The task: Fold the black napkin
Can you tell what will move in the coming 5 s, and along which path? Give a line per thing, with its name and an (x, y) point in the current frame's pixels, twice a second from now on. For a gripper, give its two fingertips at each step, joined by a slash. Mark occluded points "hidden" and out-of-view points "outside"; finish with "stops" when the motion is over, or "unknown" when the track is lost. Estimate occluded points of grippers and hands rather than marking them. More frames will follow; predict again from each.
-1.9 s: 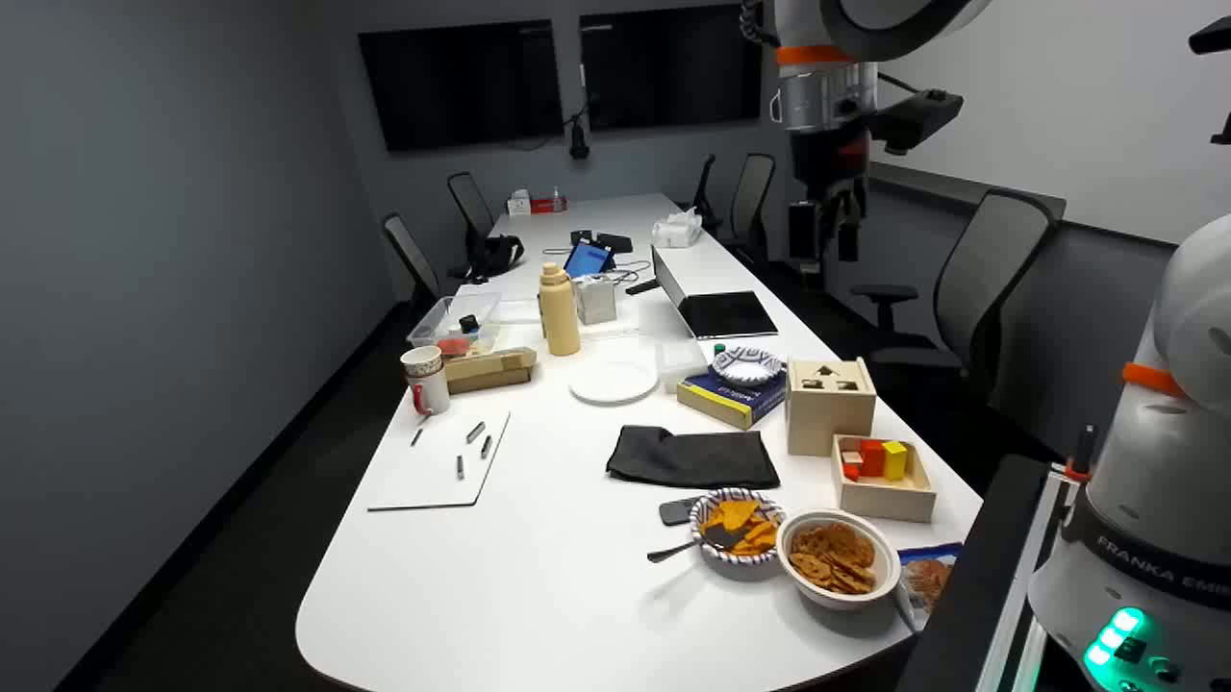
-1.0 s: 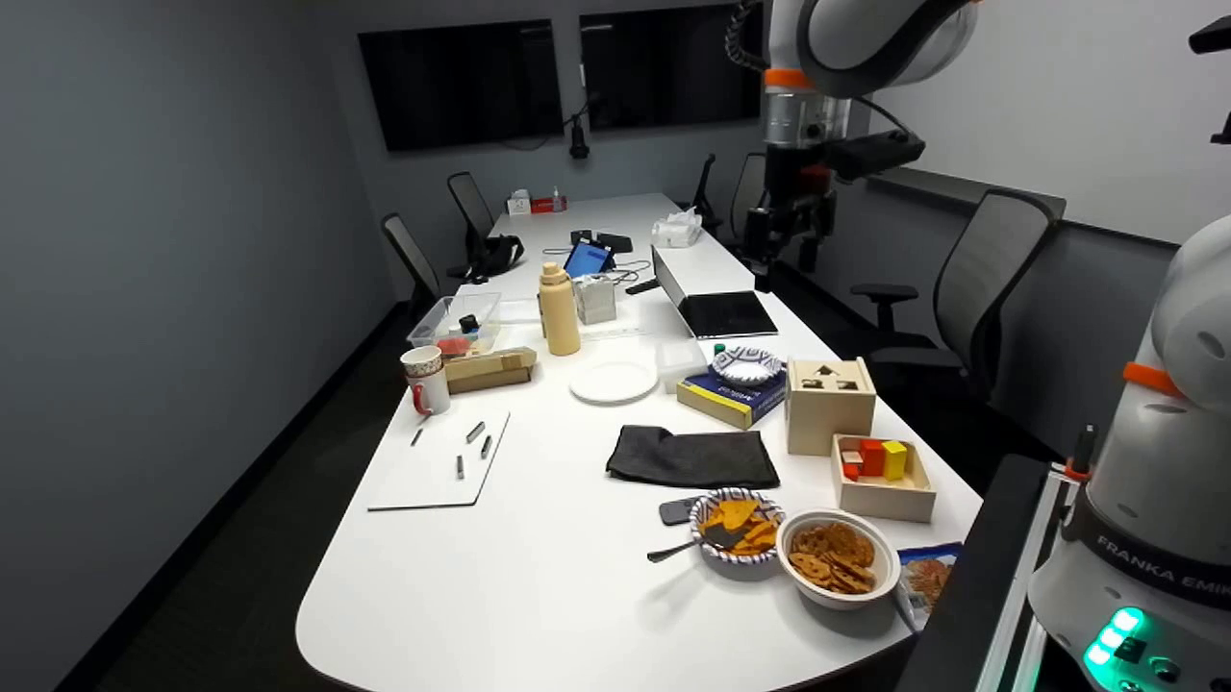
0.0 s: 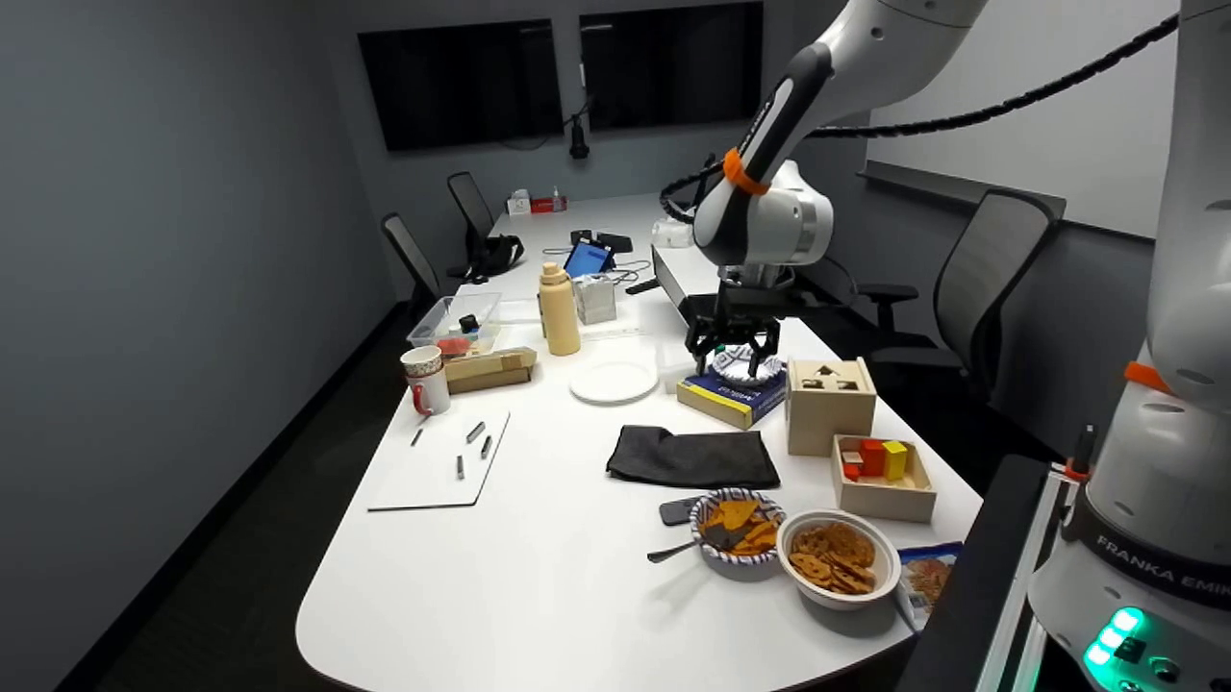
gripper: (749, 375)/(701, 376) (769, 406)/(720, 398) (782, 438)/(733, 429) (791, 455)/(742, 445) (776, 460)/(729, 449) (774, 470)/(733, 461) (752, 465)/(737, 462) (753, 459)/(746, 458) (766, 446)/(759, 447) (746, 430)/(739, 432) (712, 423)/(706, 425)

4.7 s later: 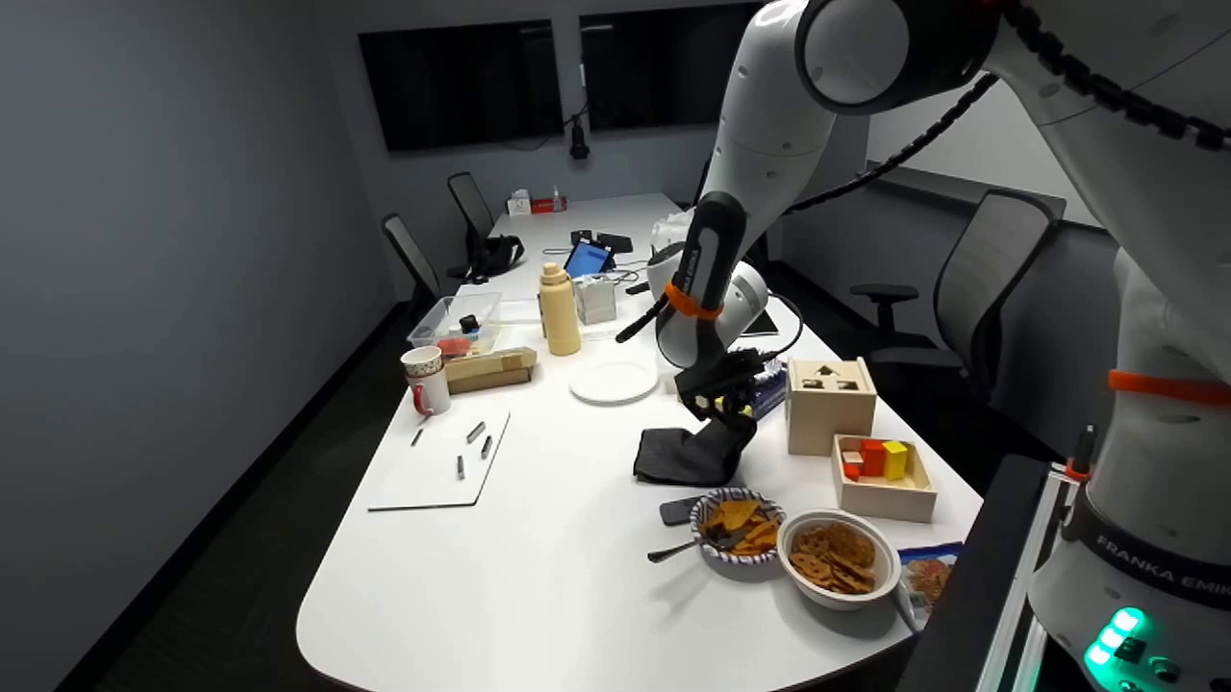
black napkin: (696, 452) (688, 452) (681, 452) stops
gripper: (734, 423)/(727, 425) (709, 428)/(702, 430) (697, 435)/(691, 437) (679, 432)/(673, 434) (673, 440)/(665, 443) (676, 441)/(643, 451) (668, 448)/(625, 456) (659, 454)/(617, 459) (641, 454)/(601, 454) (624, 449)/(585, 443) (649, 422)/(610, 418)

